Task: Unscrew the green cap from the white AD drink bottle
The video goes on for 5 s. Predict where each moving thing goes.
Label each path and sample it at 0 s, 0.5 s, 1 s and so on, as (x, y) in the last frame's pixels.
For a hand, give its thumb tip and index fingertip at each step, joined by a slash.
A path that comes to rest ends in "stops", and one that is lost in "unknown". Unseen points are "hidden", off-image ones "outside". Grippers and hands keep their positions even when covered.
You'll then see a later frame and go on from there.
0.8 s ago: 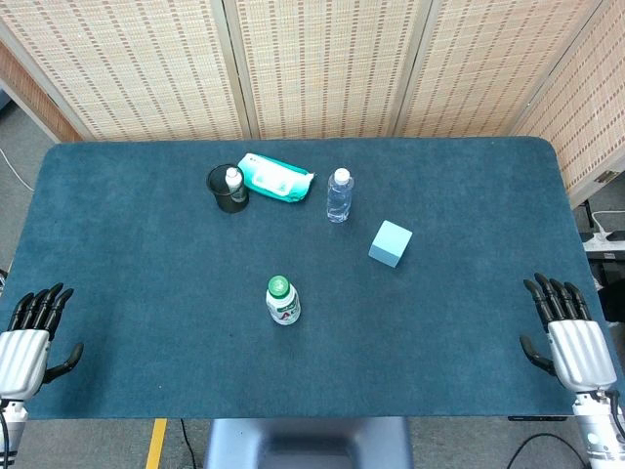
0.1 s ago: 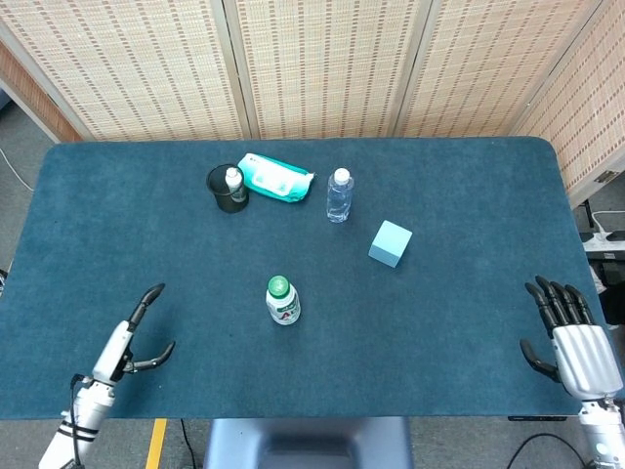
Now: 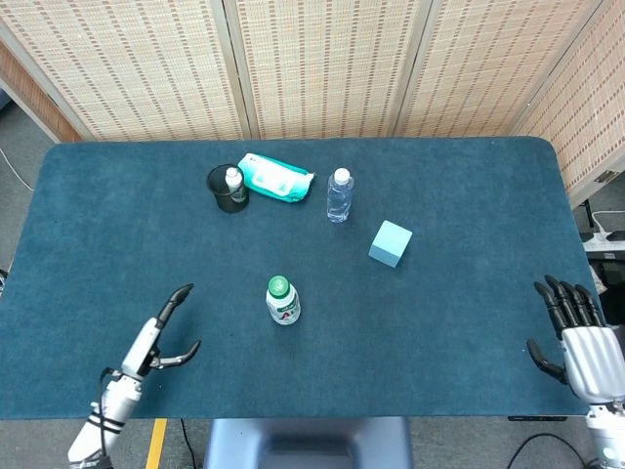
white AD drink bottle: (283, 304) (283, 304) (286, 302) (289, 298) (288, 299) (287, 313) (288, 315) (287, 312) (288, 314) stops
green bottle cap: (278, 286) (278, 286) (284, 285) (295, 278) (291, 273) (293, 290) (293, 291) (291, 287) (294, 293) (296, 299) (295, 304)
left robot hand: (199, 341)/(192, 284) (261, 324)/(254, 271) (288, 323)/(285, 269) (298, 314)/(292, 267) (295, 309)/(283, 272) (295, 323)/(282, 285) (296, 325)/(283, 286) (295, 321)/(282, 284) (297, 325)/(284, 287) (298, 329)/(287, 290) (297, 330)/(290, 292)
right robot hand: (529, 340)/(535, 282) (528, 343)/(532, 285) (528, 345)/(531, 286) (529, 344)/(532, 286) (521, 346)/(521, 289) (454, 328)/(437, 273) (374, 311)/(344, 271) (333, 319)/(304, 281) (327, 320)/(297, 282) (320, 323)/(291, 285) (313, 332)/(286, 293)

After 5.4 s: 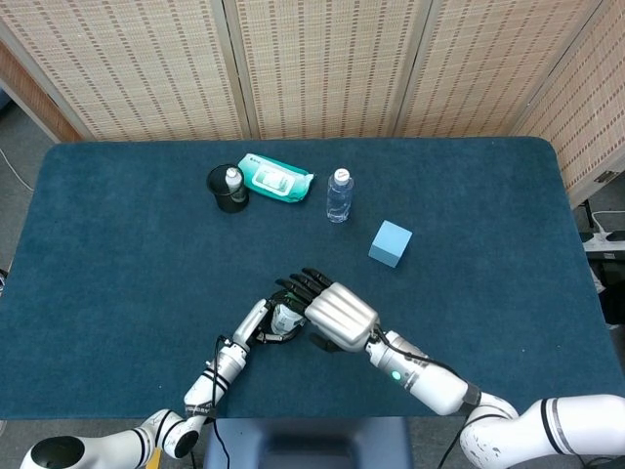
white AD drink bottle: (286, 317) (288, 314) (288, 311) (288, 312) (288, 313) (288, 313) (286, 310) (281, 309) (274, 307) (266, 305) (255, 306)
green bottle cap: (295, 301) (298, 296) (297, 293) (298, 294) (299, 294) (300, 292) (327, 291) (371, 304) (388, 315) stops
left robot hand: (298, 327)/(289, 293) (299, 325)/(289, 290) (299, 322)/(291, 287) (299, 323)/(290, 289) (299, 325)/(290, 291) (300, 325)/(290, 291) (297, 324)/(285, 291) (292, 322)/(278, 292) (279, 324)/(272, 291) (262, 327)/(268, 286) (234, 319)/(246, 266)
right robot hand: (311, 335)/(279, 294) (330, 319)/(300, 281) (316, 325)/(288, 287) (311, 316)/(283, 282) (307, 308)/(285, 279) (305, 305)/(287, 280) (331, 302)/(315, 280) (376, 314)/(361, 293) (402, 318)/(381, 288) (412, 311)/(386, 264) (443, 324)/(418, 276)

